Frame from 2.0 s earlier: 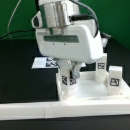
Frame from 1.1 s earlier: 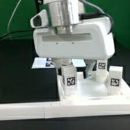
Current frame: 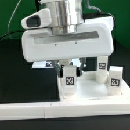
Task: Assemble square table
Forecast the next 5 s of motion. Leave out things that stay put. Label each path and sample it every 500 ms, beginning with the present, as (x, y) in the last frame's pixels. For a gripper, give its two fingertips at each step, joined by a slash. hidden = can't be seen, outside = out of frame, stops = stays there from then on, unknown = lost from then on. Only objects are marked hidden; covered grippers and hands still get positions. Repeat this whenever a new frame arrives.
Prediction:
white table leg with tags: (70, 81) (71, 81) (70, 82) (71, 82) (71, 82) (72, 82) (72, 82) (71, 82) (70, 82) (70, 83) (68, 83)
gripper: (62, 76)/(79, 75) (66, 76)/(75, 78) (68, 76)/(72, 80) (64, 75)/(87, 77) (58, 78)/(86, 75) (65, 77)/(77, 77) (67, 75)/(74, 78) (68, 76)/(73, 79) (58, 77)/(83, 79) (55, 78)/(82, 76) (63, 77)/(74, 77)

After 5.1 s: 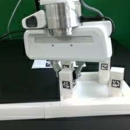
white table leg with tags: (68, 83) (70, 83) (70, 83) (70, 83) (70, 83) (69, 83) (69, 83) (70, 84) stops
gripper: (63, 77)/(74, 78) (70, 75)/(73, 79) (68, 74)/(75, 81) (62, 73)/(84, 76) (56, 78)/(83, 76) (63, 77)/(75, 77) (68, 75)/(72, 78) (71, 74)/(73, 80) (64, 75)/(83, 80) (57, 80)/(84, 80) (64, 80)/(76, 81)

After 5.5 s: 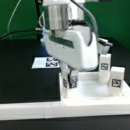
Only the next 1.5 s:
white table leg with tags: (70, 83) (70, 84) (67, 83) (67, 83)
white square tabletop: (94, 88) (94, 88) (91, 87) (90, 87)
gripper: (67, 77)/(72, 81) (70, 77)/(69, 81) (69, 76)/(63, 81) (73, 72)/(64, 78)

